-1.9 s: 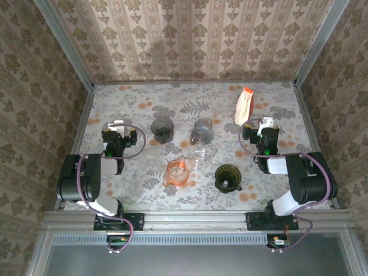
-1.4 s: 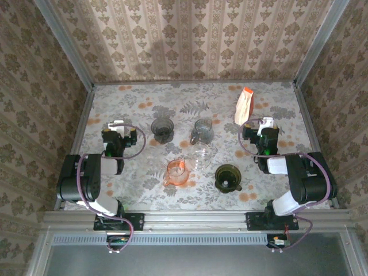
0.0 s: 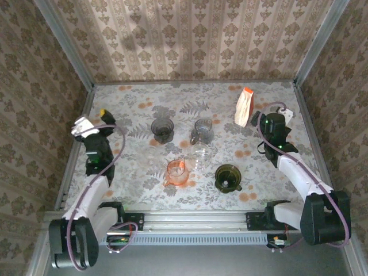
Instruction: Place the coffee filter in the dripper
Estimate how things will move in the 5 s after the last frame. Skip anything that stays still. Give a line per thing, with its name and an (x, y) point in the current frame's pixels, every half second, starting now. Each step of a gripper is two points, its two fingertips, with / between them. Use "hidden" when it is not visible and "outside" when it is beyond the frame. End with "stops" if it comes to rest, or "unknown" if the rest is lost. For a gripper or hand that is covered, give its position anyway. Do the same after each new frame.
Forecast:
orange glass pitcher: (177, 173) (177, 173) (177, 173) (177, 173) (177, 173) (179, 174) (183, 176) stops
dark green dripper: (228, 178) (228, 178) (228, 178) (228, 178) (228, 178) (228, 178) (228, 178) (228, 178) (225, 177) (223, 176) (223, 172)
robot's left gripper: (82, 123)/(101, 111) (89, 127)/(101, 113) (150, 141)/(164, 139) (162, 171)/(176, 175) (164, 164)/(178, 167) (173, 164)/(185, 167) (168, 157)/(182, 159) (161, 159)/(175, 160) stops
robot's right gripper: (260, 114)/(279, 125) (224, 125)/(244, 128) (206, 146)/(225, 143) (208, 146)/(229, 143) (213, 145)/(234, 142) (215, 146)/(236, 144) (221, 161)/(241, 161) (225, 177)/(245, 180) (216, 188)/(234, 188) (220, 191)/(231, 189) (226, 187)/(228, 186)

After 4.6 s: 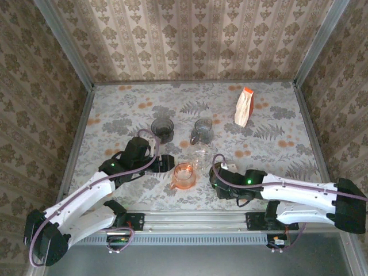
dark green dripper: (223, 175) (224, 171) (209, 157) (179, 170) (181, 168) stops
robot's left gripper: (160, 161)/(173, 161) (159, 161)/(173, 161) (152, 158)/(166, 158) (141, 159)/(155, 157) (140, 159)/(155, 157) (141, 159)/(155, 158) (141, 159)/(155, 157) (142, 160)/(156, 158) (142, 160)/(156, 158) (139, 159)/(157, 156) (124, 146)/(143, 141)
robot's right gripper: (221, 190)/(230, 189) (227, 185)/(229, 184) (217, 172)/(219, 172) (189, 180)/(191, 179) (192, 178)/(193, 176) (192, 177)/(194, 176) (188, 182)/(197, 175) (183, 183)/(193, 175) (183, 185)/(196, 177) (187, 179)/(204, 169) (215, 139)/(231, 137)

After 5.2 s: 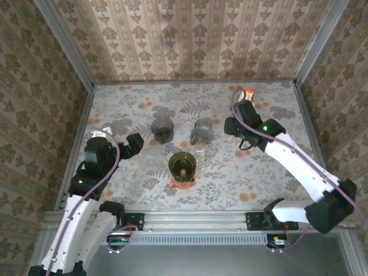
robot's left gripper: (121, 142)/(139, 136) (130, 138)/(144, 134) (131, 140)/(145, 135) (132, 140)/(146, 136) stops
robot's right gripper: (230, 125)/(243, 126) (238, 106)/(244, 107) (240, 102)/(245, 104) (245, 100)/(252, 103) (243, 100)/(248, 102) (240, 98)/(245, 99) (242, 100)/(246, 101) (244, 101)/(245, 102) (244, 99)/(245, 99) (246, 96)/(246, 96) (235, 100)/(235, 100)

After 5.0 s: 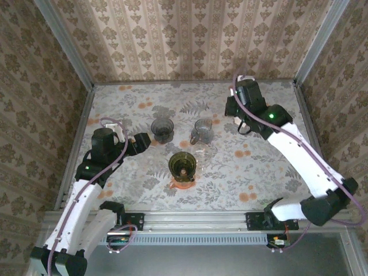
white paper coffee filter: (236, 108) (198, 144) (192, 157) (187, 161) (184, 163) stops
robot's left gripper: (134, 141)/(148, 136) (136, 141)/(150, 137) (142, 143)/(155, 140) (143, 145)/(155, 143) (143, 145)/(155, 143) (148, 149)/(158, 147) (160, 159)/(169, 159) (160, 161)/(169, 161) (161, 157)/(170, 156) (162, 158)/(170, 157) (164, 159)/(171, 159)
robot's right gripper: (234, 101)/(235, 101) (202, 138)/(202, 138) (190, 154)/(190, 154) (180, 158)/(181, 158) (179, 164)/(179, 164) (179, 166)/(179, 166) (179, 168)/(181, 167) (176, 168)/(188, 161) (185, 159)/(199, 152) (182, 163)/(184, 161) (175, 173)/(176, 172)

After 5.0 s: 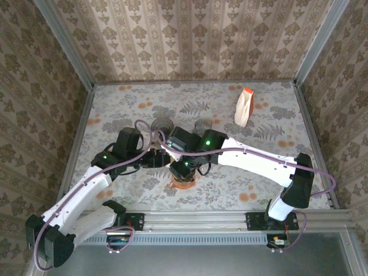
robot's right gripper: (175, 173)/(176, 172) (175, 169)/(180, 165) (184, 156)/(191, 151) (185, 155)/(190, 152) (181, 160)/(185, 157) (176, 169)/(179, 167) (175, 169)/(178, 167) (175, 169)/(180, 165) (180, 158)/(196, 148) (180, 164)/(196, 154) (182, 168)/(197, 158)

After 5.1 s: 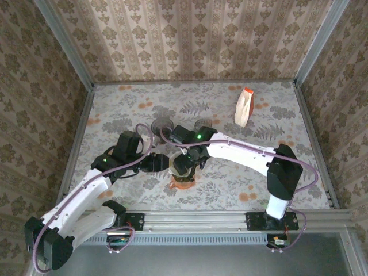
robot's right gripper: (182, 169)/(197, 159) (183, 169)/(198, 159) (183, 165)/(199, 155) (191, 161)/(204, 153) (189, 164)/(204, 154) (192, 163)/(202, 157) (189, 160)/(206, 150) (191, 159)/(204, 152) (193, 161)/(200, 157) (193, 163)/(200, 159) (192, 161)/(205, 153)

